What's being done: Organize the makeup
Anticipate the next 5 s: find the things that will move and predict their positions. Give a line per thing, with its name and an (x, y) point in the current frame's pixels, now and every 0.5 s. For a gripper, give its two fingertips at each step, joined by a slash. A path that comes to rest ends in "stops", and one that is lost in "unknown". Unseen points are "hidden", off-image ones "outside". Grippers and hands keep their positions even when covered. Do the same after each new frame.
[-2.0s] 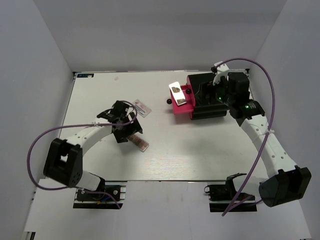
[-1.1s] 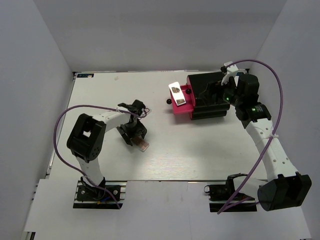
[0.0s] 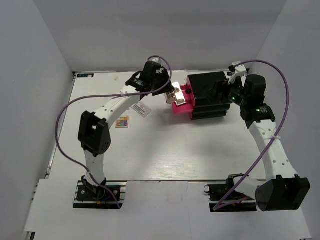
long brown eyeshadow palette: (169, 94) (178, 94) (180, 98) (180, 100) (181, 100) (181, 100) (180, 100) (180, 101) stops
robot's left gripper: (164, 91)/(174, 88) (173, 91)/(183, 89) (173, 94)/(186, 91) (171, 87)/(185, 84) (174, 76)/(176, 76) (170, 79)/(172, 78) (171, 82)/(173, 81) (173, 83)/(176, 82) (174, 85)/(178, 85) (162, 78)/(173, 76) (119, 108)/(135, 105)
robot's right gripper: (205, 93)/(219, 88) (206, 94)/(219, 90) (206, 94)/(220, 90) (207, 94)/(220, 90) (208, 95)/(219, 91) (207, 95)/(219, 91) (207, 95)/(219, 91) (207, 95)/(219, 92) (210, 94)/(222, 91) (208, 98)/(220, 93) (207, 100)/(215, 96)

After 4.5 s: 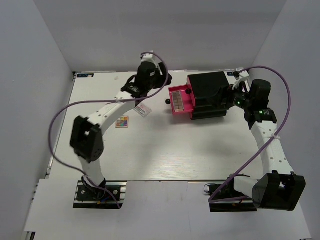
square multicolour eyeshadow palette: (122, 122) (122, 122) (122, 122) (122, 122) (129, 117) (163, 100) (173, 97) (178, 96) (178, 100) stops
robot's left gripper: (158, 79)/(171, 76) (117, 111)/(133, 108) (114, 123)/(130, 122) (115, 123)/(130, 121) (125, 117)/(137, 116) (160, 98)/(171, 96) (176, 95)/(187, 91) (174, 95)/(185, 91) (172, 97)/(186, 92) (176, 91)/(176, 91) (154, 102)/(154, 102)
robot's right gripper: (207, 99)/(220, 94) (206, 101)/(216, 95) (205, 101)/(216, 95) (205, 102)/(216, 95) (205, 101)/(215, 96) (206, 101)/(214, 96) (206, 101)/(214, 96) (206, 101)/(215, 96) (206, 101)/(215, 96) (214, 97)/(214, 97) (229, 81)/(231, 81)

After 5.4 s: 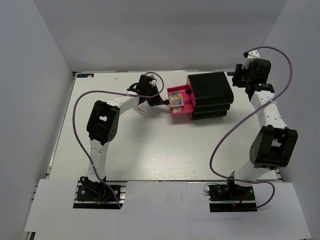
pink drawer with black knob: (181, 100) (184, 100) (190, 98) (194, 98) (199, 97) stops
robot's left gripper: (164, 102)/(164, 102) (169, 103)/(169, 103) (179, 100)/(179, 100) (183, 102)/(183, 102) (187, 105)/(187, 105) (178, 107)/(182, 106) (170, 106)/(178, 103) (176, 106)/(183, 101) (180, 105)/(184, 101) (181, 104)/(184, 101) (180, 106)/(183, 103)
robot's right gripper: (233, 79)/(239, 78) (231, 86)/(236, 85) (229, 86)/(234, 86) (228, 87)/(233, 87) (228, 87)/(232, 87) (226, 88)/(236, 87) (229, 89)/(242, 88) (232, 90)/(245, 90) (233, 90)/(247, 90) (226, 84)/(238, 80) (199, 97)/(207, 91)

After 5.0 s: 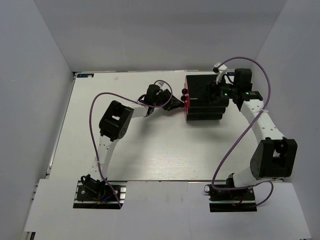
pink drawer with black knob: (195, 106) (195, 106) (186, 107) (182, 107) stops
robot's left gripper: (180, 106)/(183, 103) (179, 107)/(181, 104) (170, 107)/(173, 105) (163, 112)/(163, 111) (155, 107)/(164, 102) (134, 110)/(147, 103) (136, 112)/(149, 104) (137, 110)/(149, 103) (132, 113)/(145, 107) (130, 113)/(143, 108) (131, 109)/(142, 107)
robot's right gripper: (197, 98)/(205, 91) (187, 95)/(190, 93) (191, 89)/(194, 87) (194, 87)/(198, 85) (188, 95)/(200, 87) (198, 93)/(211, 87) (200, 95)/(213, 90) stops

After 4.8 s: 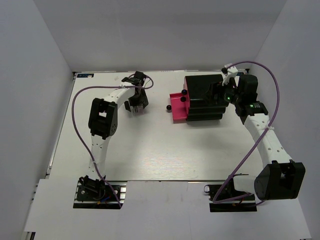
clear false eyelash box: (137, 106) (143, 107) (158, 104) (171, 100) (175, 100) (175, 102) (176, 104) (175, 104) (175, 105) (175, 108) (175, 109)
robot's left gripper: (129, 110)/(143, 107) (131, 113)/(142, 111) (157, 108)/(167, 105) (169, 103)/(178, 99) (171, 105)/(179, 101) (174, 107)/(181, 102) (175, 107)/(182, 102) (173, 108)/(183, 100) (173, 108)/(183, 100) (173, 115)/(183, 109) (156, 116)/(165, 111)
robot's right gripper: (202, 96)/(214, 91) (202, 96)/(213, 92) (205, 95)/(214, 92) (206, 95)/(215, 92) (206, 95)/(215, 92) (207, 95)/(216, 92) (207, 95)/(216, 92) (207, 95)/(216, 92) (207, 95)/(216, 92) (207, 95)/(216, 92) (218, 92)/(218, 92)

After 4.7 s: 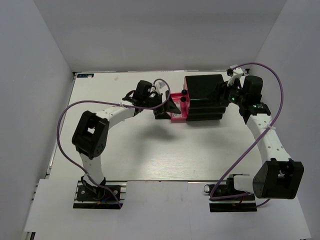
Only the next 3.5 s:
clear false eyelash box: (175, 109) (175, 110) (175, 110) (176, 110) (181, 109) (185, 109) hidden hidden
pink drawer with black knob: (181, 107) (181, 107) (181, 107) (181, 107) (186, 107) (191, 106) (197, 106) (197, 106)
robot's left gripper: (171, 117)/(180, 112) (155, 113)/(157, 112) (155, 112)/(162, 106) (161, 110)/(165, 107) (165, 110)/(169, 107) (172, 110)/(176, 106) (177, 109)/(181, 106) (165, 114)/(173, 108)
robot's right gripper: (207, 95)/(216, 92) (218, 90)/(228, 89) (222, 84)/(234, 84) (222, 86)/(231, 86) (221, 86)/(230, 86) (220, 87)/(229, 87) (220, 87)/(228, 87) (223, 87)/(236, 88)

